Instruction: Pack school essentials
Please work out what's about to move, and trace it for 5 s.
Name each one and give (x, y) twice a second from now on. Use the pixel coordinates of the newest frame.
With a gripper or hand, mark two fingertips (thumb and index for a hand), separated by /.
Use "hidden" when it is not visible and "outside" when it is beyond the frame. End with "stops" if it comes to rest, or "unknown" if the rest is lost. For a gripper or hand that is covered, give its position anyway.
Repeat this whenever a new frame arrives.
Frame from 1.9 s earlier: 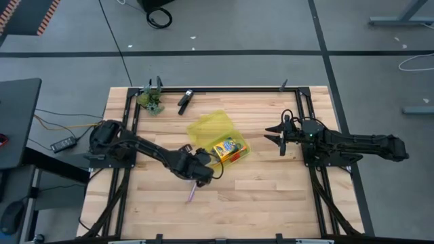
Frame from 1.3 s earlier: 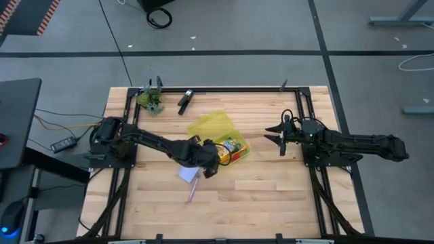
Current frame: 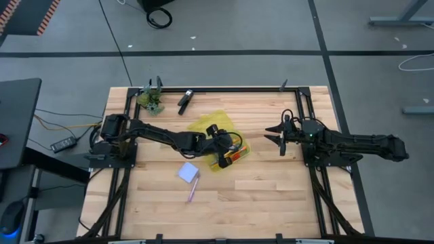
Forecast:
robot's left gripper: (231, 144)/(232, 145) (232, 150)/(233, 151) (232, 153)/(232, 154) (231, 154)/(231, 155) (231, 156)/(231, 157) (230, 155)/(232, 159) (226, 157)/(227, 160) (217, 167)/(218, 170) (210, 177)/(212, 180) (201, 182)/(203, 184) (196, 182)/(199, 184)

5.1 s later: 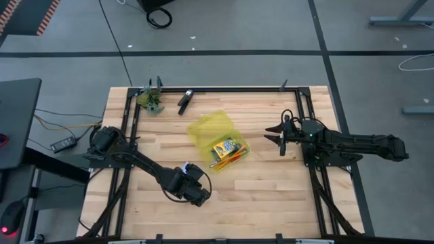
robot's left gripper: (196, 183)/(198, 186) (192, 185)/(198, 189) (193, 187)/(197, 190) (194, 189)/(195, 190) (194, 187)/(195, 188) (195, 186)/(196, 187) (194, 188)/(195, 189) (199, 180)/(199, 181) (211, 167)/(212, 169) (221, 156)/(222, 158) (228, 151)/(229, 153)

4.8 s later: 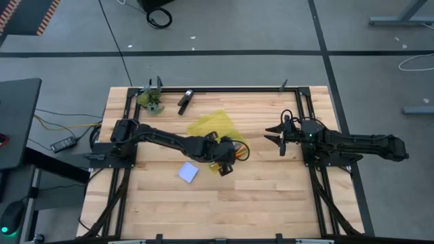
robot's left gripper: (226, 152)/(227, 153) (230, 153)/(230, 155) (231, 155)/(232, 157) (231, 154)/(232, 158) (222, 159)/(224, 163) (211, 160)/(212, 163) (204, 159)/(205, 162) (193, 164)/(194, 167) (188, 164)/(189, 165) (180, 156)/(180, 157) (183, 165)/(184, 166)

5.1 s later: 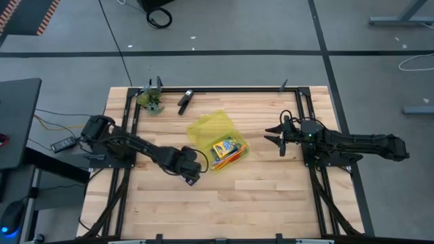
lavender sticky note pad: (189, 172) hidden hidden hidden hidden (190, 170) (190, 168) (198, 163) (205, 162) (210, 161) (213, 159)
robot's left gripper: (186, 167)/(189, 170) (195, 169)/(198, 173) (195, 171)/(198, 175) (194, 173)/(197, 176) (195, 176)/(196, 176) (195, 175)/(195, 175) (195, 173)/(195, 173) (201, 168)/(201, 168) (213, 169)/(213, 169) (210, 172)/(210, 172) (212, 166)/(212, 166)

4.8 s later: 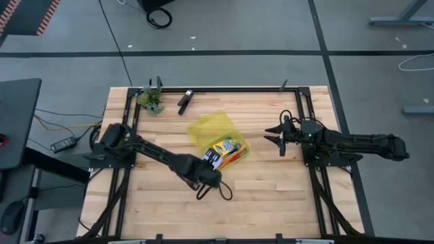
robot's left gripper: (211, 168)/(211, 168) (212, 168)/(212, 168) (211, 165)/(211, 165) (211, 163)/(210, 164) (210, 159)/(207, 163) (210, 154)/(209, 157) (207, 156)/(207, 156) (194, 152)/(194, 152) (181, 146)/(181, 146) (176, 140)/(176, 141) (171, 138)/(172, 138)

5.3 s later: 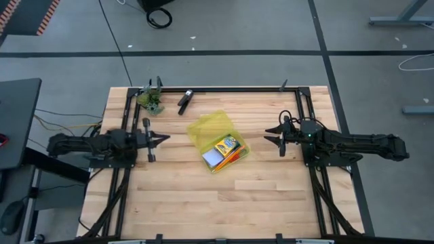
human hand: outside outside outside outside outside outside outside outside (0, 243)/(3, 235) (0, 236)/(3, 222) (0, 227)/(3, 207)
robot's right gripper: (264, 137)/(265, 131) (264, 137)/(265, 131) (264, 137)/(265, 131) (268, 132)/(269, 126) (271, 129)/(272, 123) stops

